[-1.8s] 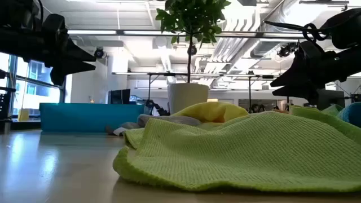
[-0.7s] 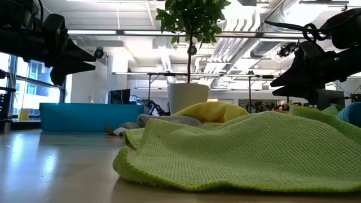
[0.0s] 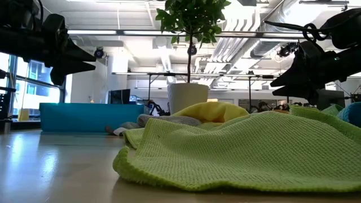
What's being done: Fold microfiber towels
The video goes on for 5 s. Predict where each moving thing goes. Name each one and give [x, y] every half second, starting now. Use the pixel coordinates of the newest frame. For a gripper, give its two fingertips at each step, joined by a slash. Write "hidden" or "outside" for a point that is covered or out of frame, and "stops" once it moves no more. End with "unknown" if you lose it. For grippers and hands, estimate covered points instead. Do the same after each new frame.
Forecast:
robot's right gripper: [270, 87]/[272, 95] [270, 87]/[272, 95] [270, 87]/[272, 95] [270, 87]/[272, 95] [270, 87]/[272, 95] [264, 47]/[266, 54] [263, 12]/[266, 18] [232, 20]/[236, 25] [216, 55]/[221, 62] [228, 86]/[235, 94] [254, 106]/[261, 107]

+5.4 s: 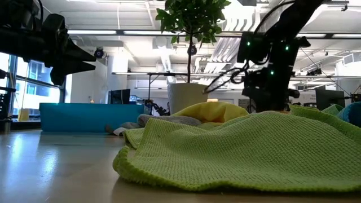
orange towel: [280, 117] hidden hidden hidden hidden hidden hidden [290, 118] stops
robot's right gripper: [260, 126]/[268, 125] [271, 127]/[279, 123] [267, 114]/[275, 112] [259, 101]/[266, 106] [280, 100]/[281, 105] [293, 140]/[292, 138] [310, 130]/[309, 122] [297, 105]/[301, 100] [310, 89]/[313, 92] outside outside

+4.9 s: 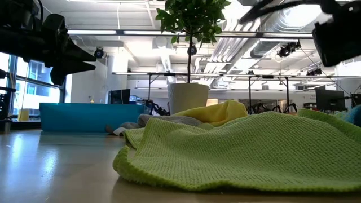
robot's right gripper: outside outside outside outside [275, 99]/[285, 101] [257, 98]/[267, 99] [228, 89]/[241, 94] [219, 76]/[233, 86] [198, 79]/[212, 84] [194, 89]/[206, 91] [190, 109]/[200, 107]

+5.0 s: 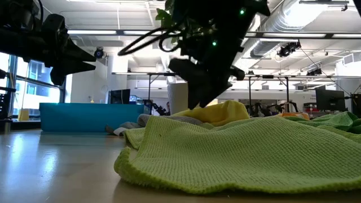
light green towel: [252, 155] [252, 156] [258, 151] stops
yellow towel: [215, 115] [227, 116] [265, 114] [266, 114] [266, 114] [272, 115] [288, 116] [282, 115] stops
gray towel: [158, 125] [164, 122] [243, 120] [244, 120] [246, 120] [252, 121] [264, 121] stops
orange towel: [293, 118] [293, 118] [297, 118] [297, 118] [298, 118] [298, 118] hidden [311, 118] stops
robot's left gripper: [95, 68]/[96, 61] [95, 68]/[96, 61] [95, 68]/[96, 61] [95, 68]/[96, 61] [95, 68]/[96, 61] [95, 68]/[96, 61] [95, 68]/[96, 61] [95, 68]/[96, 61] [95, 68]/[97, 62] [97, 52]/[96, 42] [101, 32]/[97, 20]
robot's right gripper: [190, 109]/[200, 107] [210, 127]/[216, 122] [257, 109]/[258, 101] [235, 85]/[241, 82] [212, 119]/[218, 117] [244, 126]/[248, 121] [271, 129]/[276, 123] [247, 96]/[255, 96] [213, 47]/[220, 55] [224, 24]/[228, 40] [216, 49]/[223, 63]

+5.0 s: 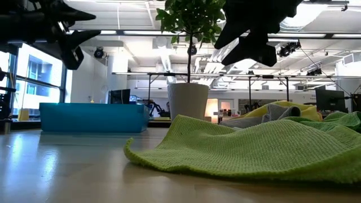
light green towel: [258, 151] [258, 151] [258, 151] [258, 151] [258, 151] [259, 149] [250, 134] [205, 87] [190, 93] stops
robot's left gripper: [101, 32]/[97, 20] [110, 25]/[104, 11] outside outside outside outside outside [131, 0]/outside [139, 58]/[139, 50] [145, 78]/[143, 71] [140, 117]/[140, 115]
robot's right gripper: [216, 49]/[223, 63] [257, 34]/[256, 55] outside/[346, 86] outside/[338, 149] outside/[334, 156] [342, 160]/[341, 160] [304, 84]/[304, 85] [227, 44]/[227, 44] [218, 53]/[218, 53] stops

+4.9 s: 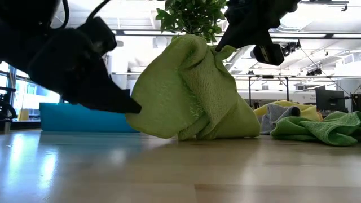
light green towel: [190, 93] [192, 93] [185, 86] [172, 70] [168, 64] [164, 66] [161, 69] [158, 73] [159, 78] [160, 83] [161, 88]
robot's left gripper: [140, 114]/[141, 113] [161, 107]/[161, 107] [135, 67]/[135, 67] [126, 28]/[126, 28] [127, 5]/[127, 5] [111, 14]/[111, 14] [113, 20]/[113, 20] [118, 25]/[118, 25] [112, 25]/[112, 25] [96, 53]/[96, 53] [57, 49]/[57, 49]
robot's right gripper: [218, 53]/[218, 53] [216, 53]/[216, 53] [218, 48]/[218, 48] [218, 19]/[218, 19] outside [229, 10]/[229, 10] [226, 16]/[226, 16] [222, 23]/[222, 23] [236, 26]/[236, 26] [274, 44]/[274, 44] [311, 80]/[311, 80]

